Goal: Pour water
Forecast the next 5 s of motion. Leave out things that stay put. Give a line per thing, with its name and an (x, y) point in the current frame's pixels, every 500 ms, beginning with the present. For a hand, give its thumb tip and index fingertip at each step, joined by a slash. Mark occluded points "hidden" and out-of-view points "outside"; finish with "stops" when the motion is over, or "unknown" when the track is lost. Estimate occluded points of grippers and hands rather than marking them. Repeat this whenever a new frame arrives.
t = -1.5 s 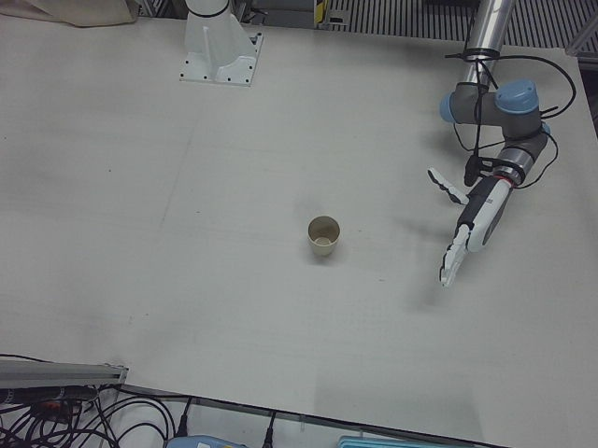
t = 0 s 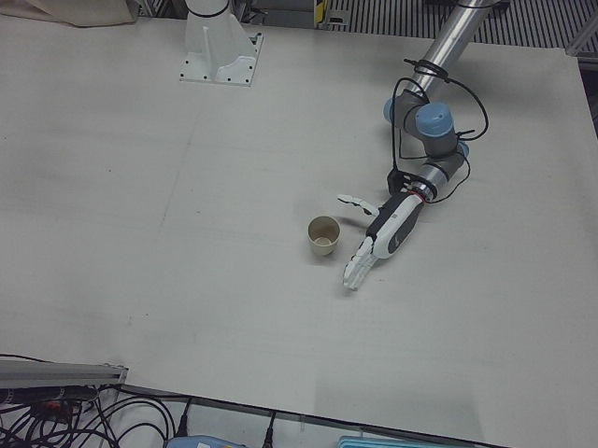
beige cup: (323, 235) (323, 235) (323, 235) (318, 234) (312, 232) (306, 228) (300, 223) (296, 220) (300, 222) stops
right robot hand: (338, 197)/(346, 279) (327, 200)/(334, 280) (316, 202)/(322, 282) (307, 206)/(309, 263) (298, 210)/(296, 244) (290, 207)/(287, 236) (283, 202)/(281, 232) (278, 199)/(277, 230) (281, 201)/(280, 233) stops

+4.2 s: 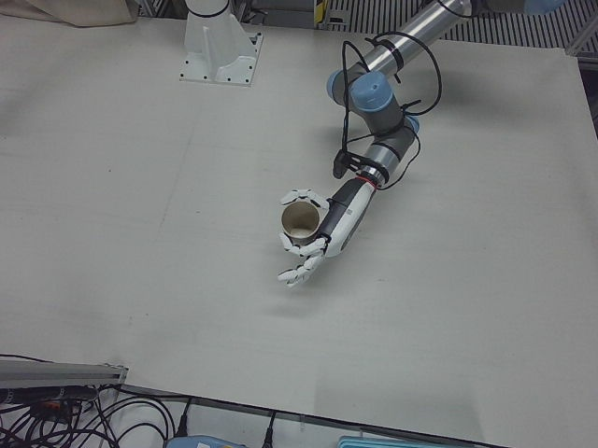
beige cup: (301, 223) (300, 223) (300, 224) (280, 221) (242, 216) (228, 210) (222, 203) (181, 186) (138, 169) (190, 186) (283, 220)
right robot hand: (281, 202)/(281, 234) (281, 202)/(281, 235) (281, 203)/(281, 236) (261, 200)/(260, 233) (224, 193)/(221, 226) (211, 187)/(206, 219) (206, 181)/(200, 212) (167, 162)/(158, 194) (125, 143)/(113, 175) (176, 161)/(165, 193) (267, 196)/(261, 228)

